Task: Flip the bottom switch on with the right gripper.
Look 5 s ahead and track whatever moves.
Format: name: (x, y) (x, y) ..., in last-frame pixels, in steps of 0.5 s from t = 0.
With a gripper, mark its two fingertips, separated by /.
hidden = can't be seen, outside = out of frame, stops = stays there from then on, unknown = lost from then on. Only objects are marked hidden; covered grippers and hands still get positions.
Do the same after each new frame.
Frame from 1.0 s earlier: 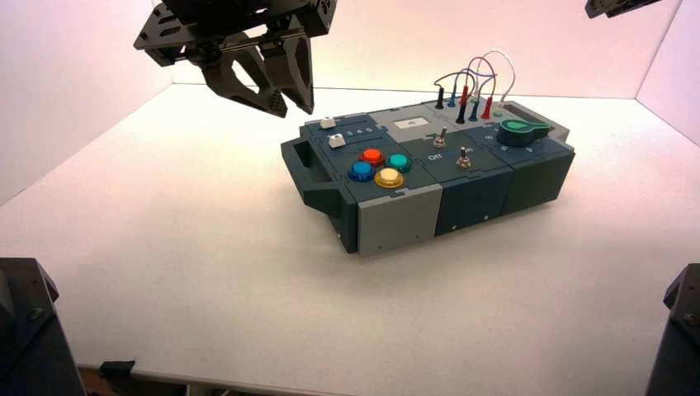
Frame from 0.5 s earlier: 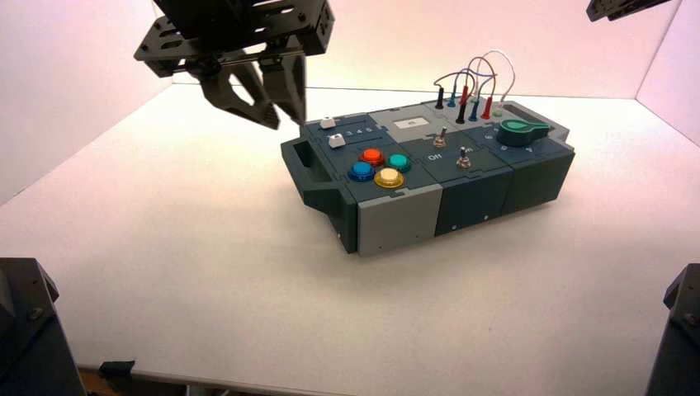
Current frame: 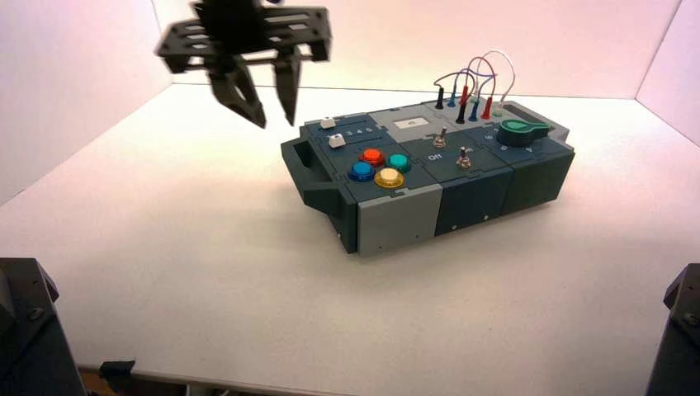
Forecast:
grey and blue control box: (428, 172) (427, 172) (425, 172) (402, 171) (410, 166) (410, 166) (412, 165) stops
metal toggle switch: (464, 159) (463, 159) (462, 159) (418, 161) (422, 159) (422, 159) (424, 159) (424, 159) (427, 159) stops
robot's left gripper: (244, 122)/(310, 119) (256, 157)/(320, 157) (270, 164)/(311, 164) (247, 149)/(276, 148) (260, 146)/(288, 146) (263, 149)/(290, 149) stops
robot's right gripper: outside outside outside outside (499, 41)/(535, 50) (446, 115)/(461, 116) (429, 136)/(429, 136) (409, 152)/(410, 152) (413, 157)/(413, 157) (426, 153)/(426, 153) (425, 140)/(425, 140)

